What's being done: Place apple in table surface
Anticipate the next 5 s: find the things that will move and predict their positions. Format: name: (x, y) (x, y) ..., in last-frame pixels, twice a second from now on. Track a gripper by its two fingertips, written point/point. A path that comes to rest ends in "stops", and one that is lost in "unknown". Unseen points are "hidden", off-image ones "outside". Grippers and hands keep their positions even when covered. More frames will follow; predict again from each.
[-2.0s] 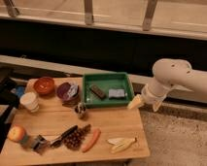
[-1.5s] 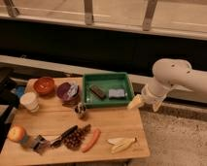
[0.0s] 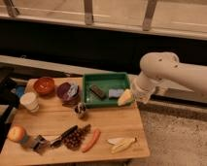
robot's right gripper: (121, 104)/(144, 102) (105, 99)/(127, 95) (104, 100)/(126, 95) (82, 104)/(104, 95) (63, 114)/(84, 101) (60, 119)/(80, 105) (51, 118)/(72, 103) (31, 118)/(52, 101) (28, 119)/(49, 101) (20, 122)/(41, 103) (9, 128)/(29, 109)

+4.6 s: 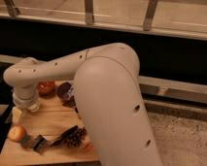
red-yellow apple: (17, 134) (17, 134) (17, 134) (17, 134) (17, 134) (17, 134) (17, 134) (16, 133) (17, 129) (20, 123) (32, 114)
robot's right gripper: (17, 123)/(38, 104) (9, 128)/(30, 108) (8, 130)/(29, 111) (4, 137)/(25, 118) (2, 142)/(24, 123) (1, 145)/(23, 126) (4, 143)/(22, 128) (12, 136)/(16, 133) (16, 128)/(17, 127) (20, 120)/(21, 119) (36, 109)/(37, 108)

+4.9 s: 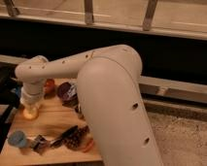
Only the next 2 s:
red-yellow apple: (31, 112) (38, 119) (39, 124) stops
robot's right gripper: (33, 109)/(34, 108) (41, 114)/(42, 113) (42, 119)/(43, 119) (36, 123)/(48, 116) (32, 123)/(53, 113)

